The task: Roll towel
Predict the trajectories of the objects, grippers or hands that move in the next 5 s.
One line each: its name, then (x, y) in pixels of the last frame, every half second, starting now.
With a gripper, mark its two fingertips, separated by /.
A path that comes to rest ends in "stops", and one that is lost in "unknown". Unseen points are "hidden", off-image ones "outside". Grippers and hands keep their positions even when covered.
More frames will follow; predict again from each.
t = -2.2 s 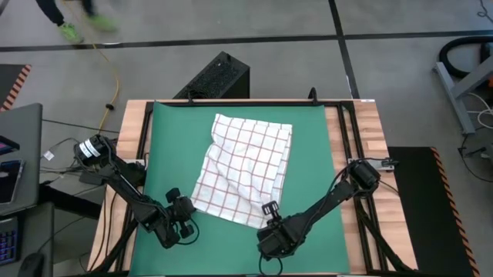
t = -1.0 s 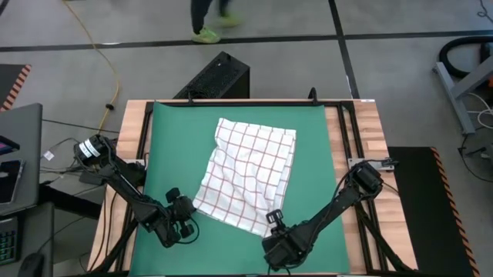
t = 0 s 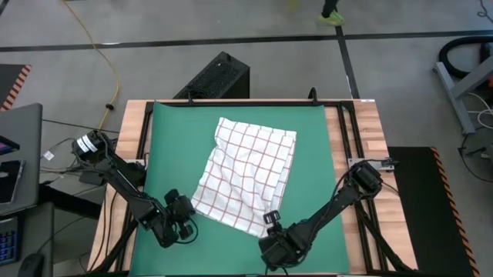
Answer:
robot's left gripper: (196, 213)/(196, 213) (196, 208)/(196, 208) (192, 204)/(192, 204) (195, 210)/(195, 211) (194, 205)/(194, 210) (195, 204)/(195, 209) (196, 206)/(196, 206) stops

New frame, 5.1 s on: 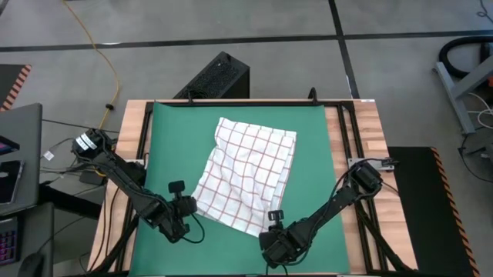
robot's left gripper: (194, 205)/(194, 205) (196, 195)/(197, 197) (205, 202)/(205, 202) (197, 205)/(197, 205) (196, 209)/(196, 209) (198, 214)/(198, 214) (198, 212)/(198, 212) (198, 213)/(198, 213) (198, 213)/(198, 213) (196, 219)/(196, 219) (186, 223)/(184, 228)
robot's right gripper: (270, 239)/(269, 235) (269, 239)/(269, 235) (269, 239)/(268, 235) (268, 238)/(268, 234) (265, 229)/(265, 225) (263, 246)/(262, 237) (266, 251)/(266, 237) (270, 247)/(270, 234) (272, 247)/(272, 236) (273, 241)/(273, 240) (274, 243)/(274, 242)

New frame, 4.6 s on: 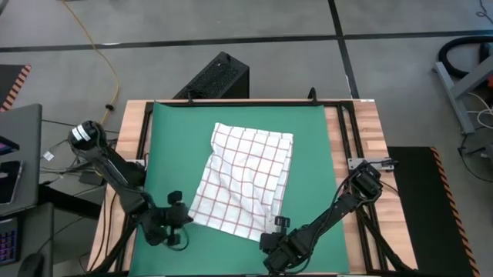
white towel with red checks: (243, 182) (243, 182) (243, 182) (243, 182) (243, 179) (233, 170) (233, 143) (241, 125) (240, 90) (243, 119) (246, 141)
robot's left gripper: (194, 221)/(194, 221) (187, 223)/(183, 229) (193, 214)/(187, 222) (189, 213)/(187, 215) (189, 212)/(189, 212) (189, 178)/(189, 178) (169, 113)/(169, 114) (176, 94)/(176, 94) (183, 51)/(183, 51) (184, 118)/(184, 118) (193, 197)/(193, 197)
robot's right gripper: (273, 242)/(273, 241) (274, 243)/(274, 242) (274, 244)/(274, 243) (273, 245)/(274, 244) (272, 238)/(272, 237) (253, 189)/(253, 188) (290, 105)/(291, 104) (283, 79)/(284, 78) (294, 53)/(295, 52) (288, 115)/(289, 114) (290, 186)/(291, 185)

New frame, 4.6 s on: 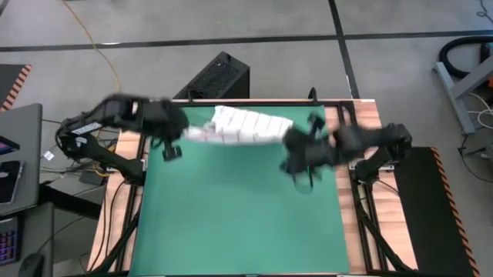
white towel with red checks: (244, 128) (247, 145) (250, 162) (252, 170) stops
robot's left gripper: (184, 133)/(184, 133) (195, 204)/(195, 204) (201, 168)/(201, 168) (210, 150)/(210, 150) (209, 149)/(209, 149) (211, 144)/(211, 144) (212, 144)/(212, 144) (215, 142)/(216, 145) (222, 141)/(224, 148) (227, 145)/(227, 150) (195, 136)/(195, 137)
robot's right gripper: (285, 135)/(286, 134) (293, 191)/(293, 190) (293, 164)/(294, 163) (296, 151)/(296, 150) (290, 152)/(291, 151) (287, 143)/(288, 142) (287, 144)/(287, 144) (289, 146)/(291, 144) (288, 146)/(292, 141) (280, 125)/(288, 119) (228, 156)/(228, 156)

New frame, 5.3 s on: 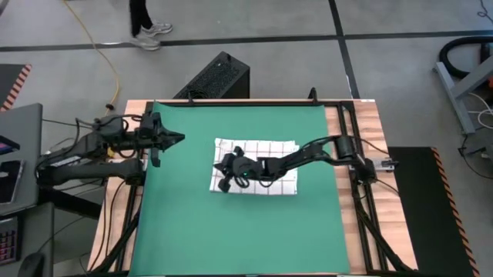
robot's left gripper: (185, 137)/(185, 137) (185, 141)/(185, 141) (185, 140)/(185, 140) (185, 139)/(185, 139) (184, 140)/(184, 140) (184, 141)/(184, 141) (184, 141)/(184, 141) (182, 146)/(182, 146) (182, 150)/(182, 151) (180, 152)/(181, 158) (181, 153)/(182, 159)
robot's right gripper: (215, 164)/(215, 164) (214, 166)/(214, 166) (213, 152)/(213, 152) (220, 154)/(220, 153) (220, 142)/(220, 142) (217, 140)/(217, 140) (223, 141)/(223, 141) (212, 135)/(213, 133) (208, 195)/(209, 187) (214, 192)/(217, 180) (220, 189)/(221, 188)

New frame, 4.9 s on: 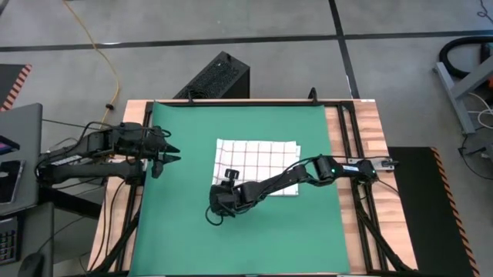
white towel with red checks: (256, 168) (259, 185) (263, 203) (266, 217) (266, 218) (266, 219) (264, 215) (255, 201) (249, 193) stops
robot's left gripper: (180, 152)/(181, 158) (199, 164)/(199, 168) (219, 204)/(217, 208) (231, 226)/(228, 230) (225, 228)/(225, 229) (226, 228)/(226, 228) (227, 228)/(227, 228) (225, 228)/(225, 228) (224, 219)/(224, 219) (226, 220)/(225, 224) (230, 217)/(230, 217)
robot's right gripper: (219, 188)/(220, 183) (227, 221)/(227, 221) (256, 256)/(256, 256) (262, 265)/(262, 265) (266, 264)/(266, 258) (279, 233)/(280, 232) (277, 205)/(277, 205) (259, 180)/(259, 180) (258, 179)/(258, 179) (274, 235)/(272, 224) (259, 245)/(257, 237)

